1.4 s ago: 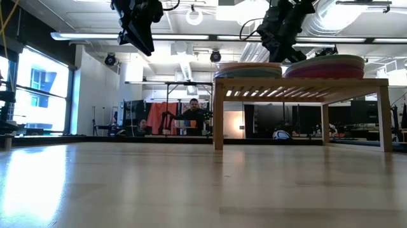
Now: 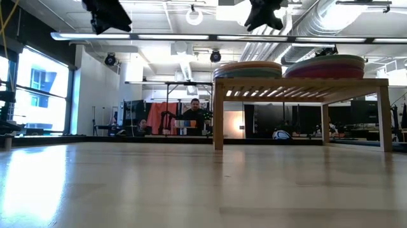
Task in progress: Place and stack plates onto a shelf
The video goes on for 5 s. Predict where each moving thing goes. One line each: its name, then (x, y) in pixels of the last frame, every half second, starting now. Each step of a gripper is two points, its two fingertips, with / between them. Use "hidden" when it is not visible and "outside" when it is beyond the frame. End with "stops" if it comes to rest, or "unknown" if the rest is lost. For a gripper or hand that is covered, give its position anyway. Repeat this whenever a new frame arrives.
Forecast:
robot's left gripper: (132, 29)/(133, 24) (104, 29)/(101, 21) (86, 30)/(80, 22) (86, 41)/(79, 33) (93, 46)/(86, 38) stops
robot's right gripper: (246, 27)/(248, 30) (239, 22)/(242, 26) (232, 14)/(235, 18) (226, 4)/(228, 8) outside outside outside outside outside/(317, 2) (335, 13)/(330, 18) (332, 27)/(327, 32)

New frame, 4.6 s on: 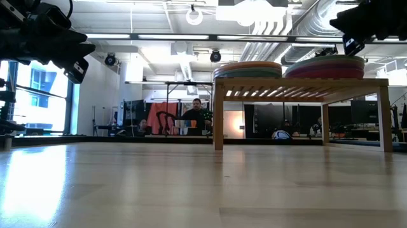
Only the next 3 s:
robot's right gripper: (336, 15)/(331, 20) (331, 33)/(326, 38) (328, 51)/(324, 56) (326, 55)/(323, 60) stops

